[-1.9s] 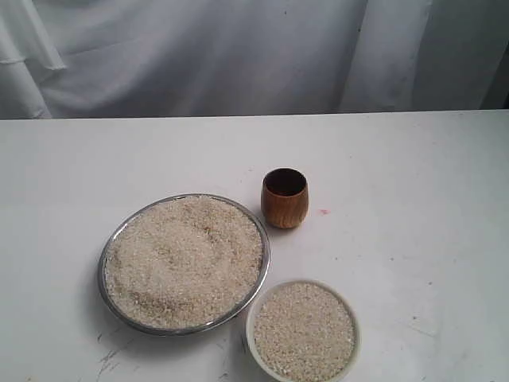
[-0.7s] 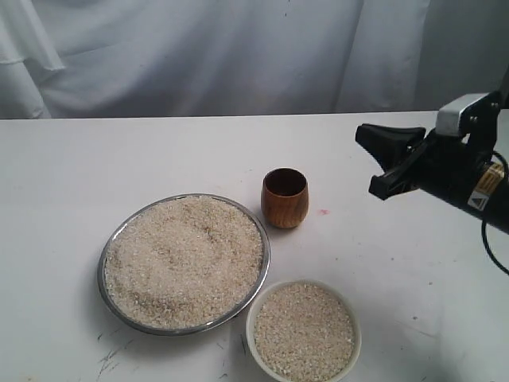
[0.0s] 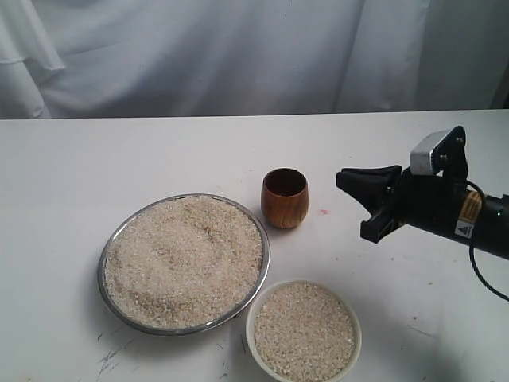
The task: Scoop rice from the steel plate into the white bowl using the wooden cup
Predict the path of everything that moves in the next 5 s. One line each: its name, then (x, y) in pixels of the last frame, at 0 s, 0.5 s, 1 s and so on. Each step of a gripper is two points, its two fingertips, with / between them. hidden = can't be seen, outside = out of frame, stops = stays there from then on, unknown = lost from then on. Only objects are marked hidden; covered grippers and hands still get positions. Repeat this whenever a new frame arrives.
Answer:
wooden cup: (285, 198) (285, 198) (285, 198) (285, 198) (285, 198) (285, 198) (288, 188) (293, 154) (246, 163) (217, 176) (201, 222)
robot's right gripper: (342, 178)/(344, 176) (323, 216)/(360, 172) (305, 226)/(334, 185) (281, 218)/(304, 178) (265, 220)/(290, 184) (264, 223)/(289, 187) (266, 216)/(286, 190) (277, 175)/(300, 142) (251, 188)/(258, 137) (239, 198)/(206, 157) (226, 242)/(186, 211)

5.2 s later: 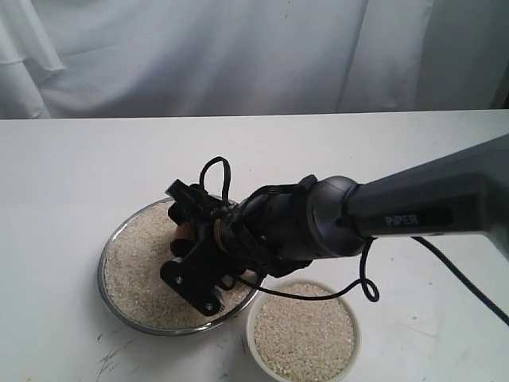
wooden cup: (196, 237) (190, 241) (180, 238) (186, 228) (193, 212) (216, 197) (263, 200) (301, 241) (302, 254) (300, 251) (299, 249)
robot's right gripper: (220, 250)/(182, 215) (208, 264)/(178, 222) (188, 269)/(169, 220) (185, 264)/(174, 213) (187, 238)/(176, 187) (211, 231)/(196, 176) (275, 221)/(260, 162) (336, 260)/(300, 209) (328, 249)/(280, 212) (330, 239)/(274, 217) (316, 247)/(256, 231)

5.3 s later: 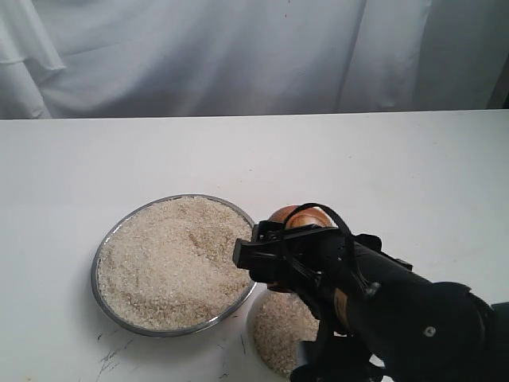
wooden cup: (297, 247) (297, 242) (297, 236) (267, 212) (229, 184) (191, 155) (171, 198) (151, 241) hidden (181, 230) (202, 186)
robot's right gripper: (319, 241)/(256, 232) (326, 231)/(262, 227) (323, 222)/(257, 225) (306, 224)/(245, 203) (278, 180)/(242, 134) (216, 165)/(184, 127) (184, 210)/(142, 185) (181, 242)/(139, 214) (185, 263)/(154, 223) (188, 247)/(161, 204) (223, 203)/(192, 156)

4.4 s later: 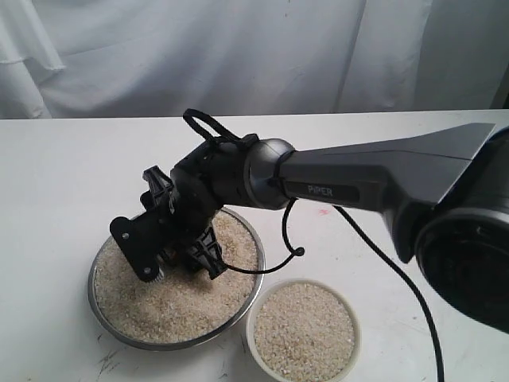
wooden cup: (179, 243) (191, 181) (246, 202) (287, 223) (300, 240) (304, 246) (311, 244) (318, 243) (318, 235) (314, 223) (309, 220)
robot's right gripper: (188, 259)/(160, 217) (208, 199)/(178, 152) (271, 221)/(236, 171) (317, 244)/(276, 199) (318, 242)/(272, 202) (335, 260)/(281, 230) (325, 247)/(268, 223) (341, 241)/(281, 224) (340, 234)/(278, 218) (337, 213)/(273, 200) (330, 214)/(264, 204)

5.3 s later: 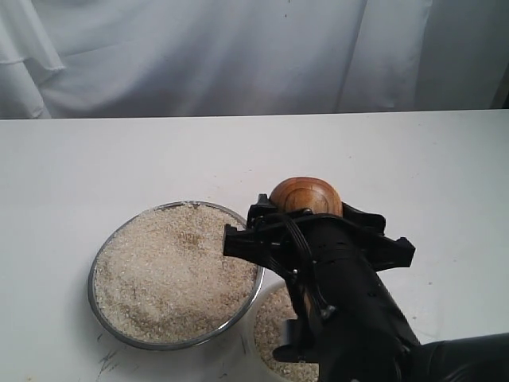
wooden cup: (306, 219) (295, 196) (282, 166) (279, 145) (284, 125) (289, 142) (295, 193) (299, 203) (290, 200) (290, 208) (290, 208)
robot's right gripper: (331, 207)/(263, 201) (313, 196)/(255, 170) (289, 188)/(262, 138) (243, 179)/(257, 123) (237, 172)/(267, 130) (260, 165)/(295, 143) (268, 215)/(296, 188) (280, 221)/(306, 191) (266, 219)/(293, 191) (263, 222)/(294, 188) (276, 136)/(309, 111)

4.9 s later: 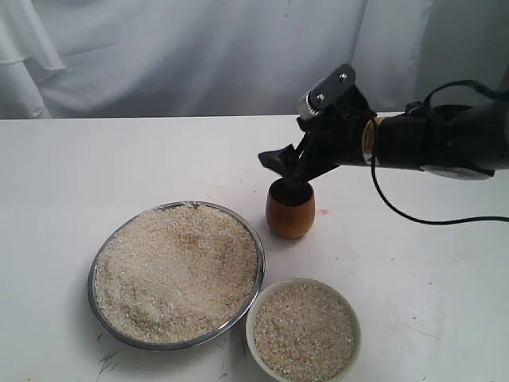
robot's right gripper: (265, 156)/(301, 123) (356, 76)/(357, 76) (468, 42)/(468, 42) outside outside outside outside outside stops

